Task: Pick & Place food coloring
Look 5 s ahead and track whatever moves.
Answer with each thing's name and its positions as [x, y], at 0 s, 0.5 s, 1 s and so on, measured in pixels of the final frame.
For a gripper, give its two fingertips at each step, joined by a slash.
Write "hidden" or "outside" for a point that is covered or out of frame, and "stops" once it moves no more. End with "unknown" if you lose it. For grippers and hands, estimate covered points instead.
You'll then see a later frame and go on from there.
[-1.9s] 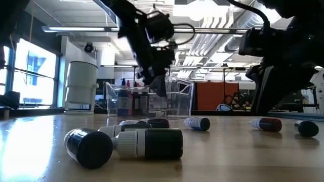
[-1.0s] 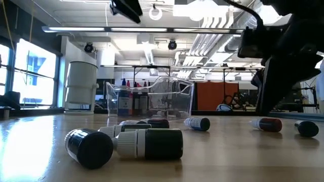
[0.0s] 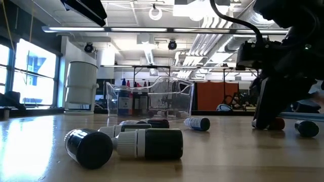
red food coloring bottle: [269, 124] [207, 87] [158, 66] [160, 89] [151, 104] [145, 113] [145, 113] hidden hidden hidden [145, 113]
robot's left gripper: [104, 24]/[106, 17] [107, 23]/[110, 17] [108, 29]/[110, 23] [107, 29]/[109, 24] [107, 29]/[109, 22] [132, 52]/[124, 46] [165, 108]/[158, 104] [165, 131]/[159, 130] [171, 129]/[168, 129] stops
robot's right gripper: [263, 138]/[259, 135] [183, 70]/[184, 70] [148, 68]/[150, 68] [158, 93]/[159, 93] [158, 88]/[161, 88] [174, 37]/[174, 41] [227, 43]/[224, 48] [231, 81]/[228, 84] [225, 92]/[222, 93] stops

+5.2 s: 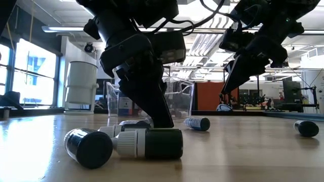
dark red food coloring bottle: [156, 124] [156, 124] [150, 123] [148, 123] [149, 123] [152, 123] [157, 123] [163, 123] [164, 123] [165, 123] [168, 123]
robot's left gripper: [171, 128]/[169, 129] [170, 129]/[170, 128] [168, 129]/[169, 128] [171, 100]/[171, 98] [155, 106]/[163, 101] [140, 117]/[150, 114] [139, 134]/[149, 133] [143, 138]/[148, 139] [143, 139]/[145, 140] [152, 133]/[152, 136] [161, 129]/[162, 133]
robot's right gripper: [226, 92]/[222, 93] [226, 92]/[222, 93] [226, 92]/[222, 93] [226, 92]/[222, 93] [226, 92]/[222, 93] [222, 89]/[218, 90] [220, 87]/[217, 89] stops

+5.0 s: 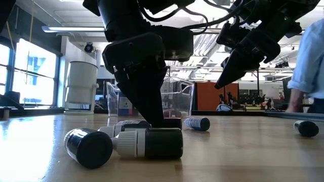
dark red food coloring bottle: [168, 123] [164, 122] [145, 45] [147, 65] [150, 90] [152, 102] [153, 114] stops
dark food coloring bottle: [306, 128] [306, 128] [306, 128] [306, 128] [306, 128] [306, 128] [306, 128] [306, 128] [306, 128] [306, 128] [270, 109]
robot's left gripper: [161, 129]/[162, 133] [159, 126]/[159, 127] [143, 38]/[143, 38] [156, 68]/[158, 68] [150, 105]/[152, 105] [148, 81]/[152, 78] [125, 14]/[124, 6] [91, 43]/[68, 29] [99, 45]/[79, 34] stops
robot's right gripper: [218, 86]/[215, 88] [218, 86]/[215, 88] [209, 77]/[207, 79] [205, 70]/[202, 73] [201, 69]/[200, 71] [198, 69]/[199, 71] [196, 43]/[195, 49] [234, 42]/[222, 49] [316, 100]/[288, 101] [319, 145]/[290, 138] [251, 106]/[241, 104]

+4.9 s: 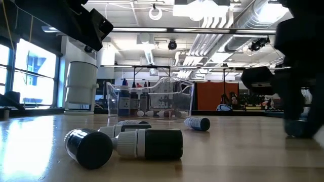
red food coloring bottle: [142, 114] [142, 114] [142, 114] [139, 113] [136, 113] stops
dark red food coloring bottle: [153, 114] [153, 114] [153, 114] [149, 114] [146, 114] stops
dark food coloring bottle: [297, 128] [163, 32] [161, 98] [165, 105] [168, 113] stops
blue-labeled food coloring bottle: [197, 124] [197, 124] [197, 124] [197, 124] [197, 124] [196, 124] [195, 124] [194, 99] [171, 76] [161, 91] [162, 108]
robot's left gripper: [99, 47]/[79, 36] [108, 46]/[91, 37] [108, 46]/[91, 37] [101, 60]/[84, 52] [106, 53]/[90, 43] [106, 53]/[91, 42] [105, 53]/[89, 42] [100, 55]/[83, 44] [92, 52]/[72, 38] stops
robot's right gripper: [296, 137]/[284, 135] [156, 36]/[158, 35] [159, 102]/[160, 101] [154, 100]/[154, 99] [179, 54]/[180, 57] [189, 96]/[192, 94] [198, 129]/[201, 125] [202, 121]/[202, 119] [170, 65]/[172, 64] [163, 97]/[164, 97] [159, 84]/[161, 83]

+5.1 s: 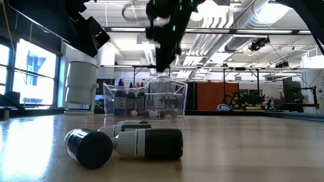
red food coloring bottle: [136, 113] [136, 113] [136, 113] hidden hidden [136, 113] [136, 113] [136, 113] [134, 113] [125, 113] [123, 113]
white-labeled food coloring bottle: [133, 126] [133, 126] [133, 126] [137, 125] [141, 111] [147, 59] [148, 77] [142, 106] [144, 107] [139, 110] [139, 111]
robot's left gripper: [93, 52]/[73, 37] [98, 90]/[82, 84] [132, 107]/[112, 105] [144, 136]/[130, 137] [149, 130]/[145, 130] [147, 52]/[145, 54] [153, 83]/[153, 83] [144, 107]/[146, 107] [148, 109]/[149, 109] [144, 100]/[147, 100] [135, 55]/[136, 50]
robot's right gripper: [160, 71]/[161, 71] [197, 9]/[196, 11] [211, 44]/[209, 47] [215, 26]/[212, 30] [215, 25]/[212, 29] [215, 25]/[213, 30] [216, 26]/[213, 30] [216, 26]/[213, 30] [216, 26]/[213, 31] [216, 26]/[213, 31] [213, 36]/[210, 39]

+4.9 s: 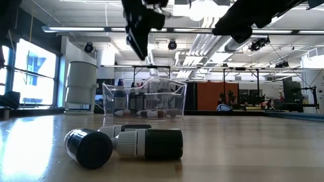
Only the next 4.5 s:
dark bottle with white cap: [124, 132] [124, 132] [124, 132] [124, 132] [123, 132] [121, 131] [122, 112] [144, 45] [163, 76] [167, 105]
robot's left gripper: [143, 62]/[145, 58] [84, 60]/[65, 50] [81, 52]/[53, 36] [78, 50]/[47, 32] [77, 49]/[45, 32] [77, 49]/[45, 32] [77, 50]/[44, 33] [77, 50]/[44, 34] [89, 50]/[62, 37] [88, 50]/[61, 38]
robot's right gripper: [216, 29]/[213, 33] [190, 14]/[186, 18] [151, 64]/[140, 74] [132, 104]/[124, 109] [146, 122]/[135, 123] [128, 134]/[120, 135] [129, 128]/[125, 130] [147, 45]/[147, 46] [162, 76]/[163, 76] [162, 85]/[164, 84]

